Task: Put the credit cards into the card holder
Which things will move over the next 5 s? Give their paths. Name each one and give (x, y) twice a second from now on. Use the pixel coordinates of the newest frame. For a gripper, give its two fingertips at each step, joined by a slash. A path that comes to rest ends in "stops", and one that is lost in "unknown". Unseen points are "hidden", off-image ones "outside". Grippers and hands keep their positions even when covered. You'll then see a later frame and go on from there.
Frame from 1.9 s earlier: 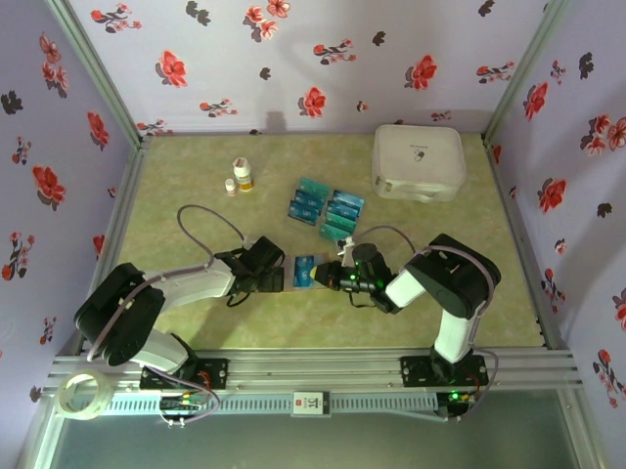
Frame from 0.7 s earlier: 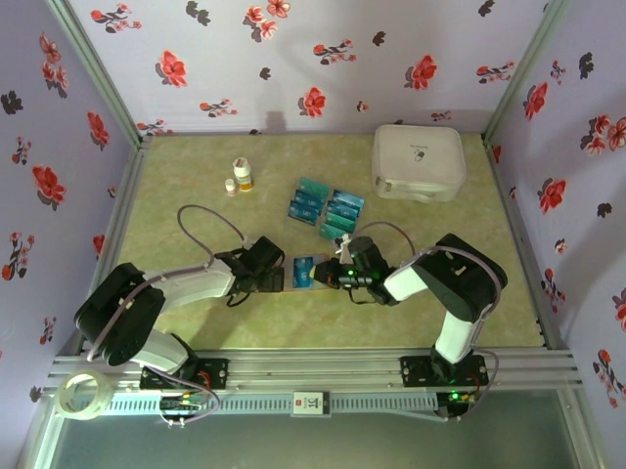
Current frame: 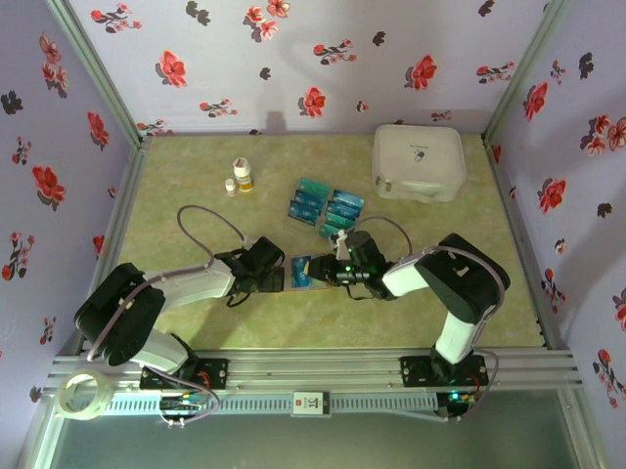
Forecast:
blue credit card: (301, 272) (303, 272) (303, 272) (303, 272) (302, 272) (297, 271) (290, 270) (288, 272) (286, 271) (283, 270) (280, 270)
robot's left gripper: (241, 277)/(275, 278) (242, 276)/(275, 277) (235, 272)/(269, 270) (229, 273)/(263, 270) (230, 275)/(264, 272) (231, 274)/(265, 272) (231, 274)/(265, 272) (221, 274)/(255, 271) stops
robot's right gripper: (307, 270)/(312, 272) (307, 268)/(319, 271) (318, 266)/(322, 267) (319, 270)/(319, 270) (314, 271)/(314, 270) (308, 269)/(308, 269) (299, 268)/(299, 268) (302, 267)/(303, 267) (300, 271)/(300, 271) (295, 270)/(295, 270) (288, 271)/(288, 270)

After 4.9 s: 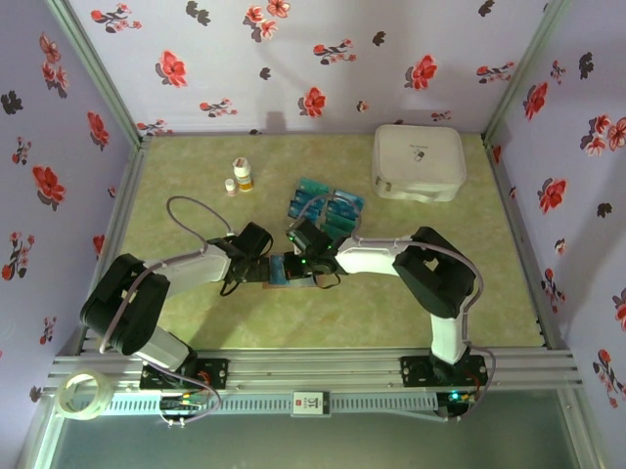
robot's left gripper: (225, 271)/(259, 270) (223, 271)/(257, 269) (222, 271)/(256, 268) (223, 270)/(257, 268) (223, 270)/(257, 268) (223, 260)/(257, 258) (235, 256)/(269, 255) (246, 261)/(279, 262) (249, 260)/(283, 262) (252, 266)/(285, 269) (253, 271)/(286, 274)
robot's right gripper: (288, 270)/(288, 270) (294, 268)/(294, 268) (290, 263)/(290, 263) (290, 268)/(290, 268) (287, 267)/(287, 267) (292, 249)/(298, 249) (307, 256)/(308, 256) (309, 258)/(309, 258) (305, 262)/(305, 262) (301, 263)/(301, 263) (300, 263)/(300, 263)

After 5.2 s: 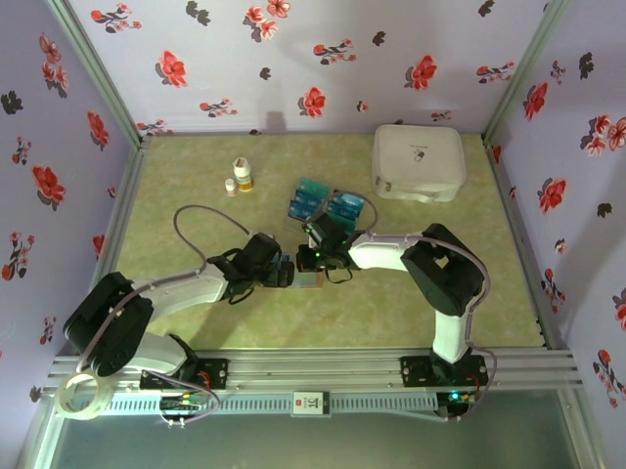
robot's left gripper: (254, 268)/(287, 270) (256, 271)/(289, 274) (256, 272)/(288, 274) (256, 272)/(288, 274) (255, 272)/(288, 274) (223, 266)/(258, 263) (224, 263)/(259, 259) (231, 265)/(265, 263) (235, 263)/(269, 262) (238, 261)/(272, 260) (238, 255)/(272, 253)
robot's right gripper: (300, 264)/(300, 264) (300, 264)/(300, 264) (296, 259)/(306, 259) (299, 263)/(313, 263) (295, 261)/(307, 262) (263, 249)/(275, 250) (266, 263)/(279, 263) (309, 258)/(325, 258) (334, 267)/(335, 267) (336, 261)/(352, 261) (325, 220)/(347, 212)

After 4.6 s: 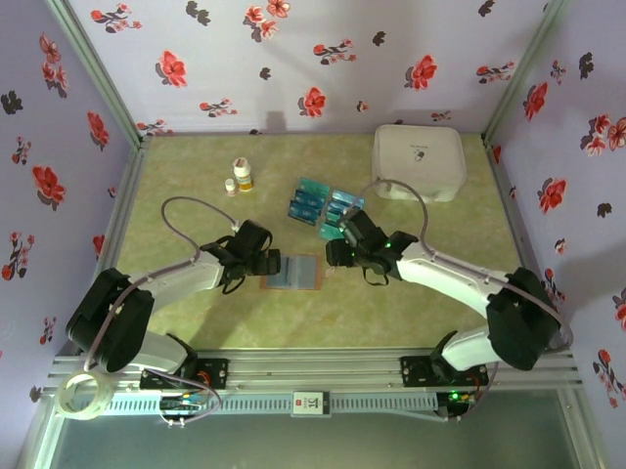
teal credit card: (335, 234) (335, 234) (335, 234) (334, 235) (334, 235) (334, 235) (334, 235) (335, 233) (340, 228) (316, 231) (295, 255)
robot's left gripper: (238, 260)/(272, 259) (235, 253)/(269, 249) (224, 253)/(257, 247) (225, 253)/(259, 247) (228, 252)/(261, 246) (228, 253)/(261, 247) (229, 255)/(262, 249) (229, 256)/(262, 250) (229, 257)/(262, 251) (232, 259)/(266, 256) (235, 264)/(269, 266)
robot's right gripper: (334, 251)/(353, 250) (326, 219)/(346, 211) (331, 226)/(344, 219) (334, 231)/(347, 223) (334, 233)/(346, 225) (336, 234)/(343, 229) (337, 234)/(340, 231) (337, 231)/(338, 231) (336, 220)/(336, 219) (323, 234)/(324, 234) (304, 259)/(304, 259)

